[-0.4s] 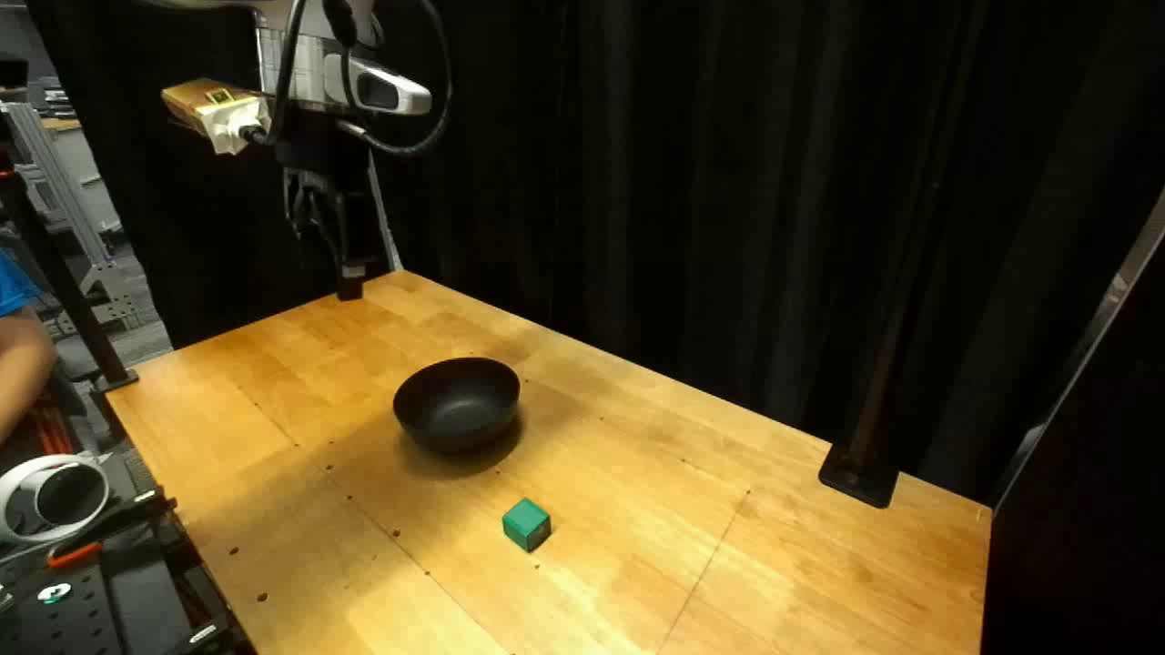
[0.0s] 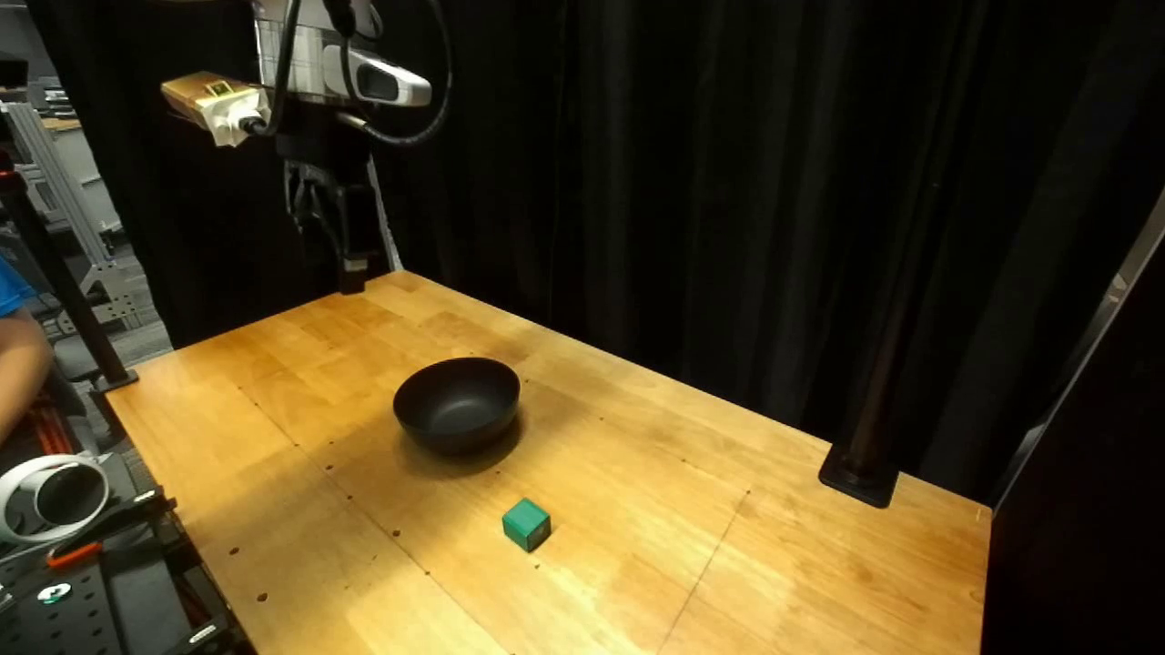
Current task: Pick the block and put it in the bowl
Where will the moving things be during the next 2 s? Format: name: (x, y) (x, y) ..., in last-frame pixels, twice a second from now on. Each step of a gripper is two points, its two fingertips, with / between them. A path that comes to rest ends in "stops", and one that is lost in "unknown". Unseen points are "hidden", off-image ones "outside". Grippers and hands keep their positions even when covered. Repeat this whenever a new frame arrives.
gripper: (354, 293)/(318, 266) (446, 379)/(428, 338) (527, 503)/(531, 445) (522, 553)/(551, 498) (525, 535)/(544, 511)

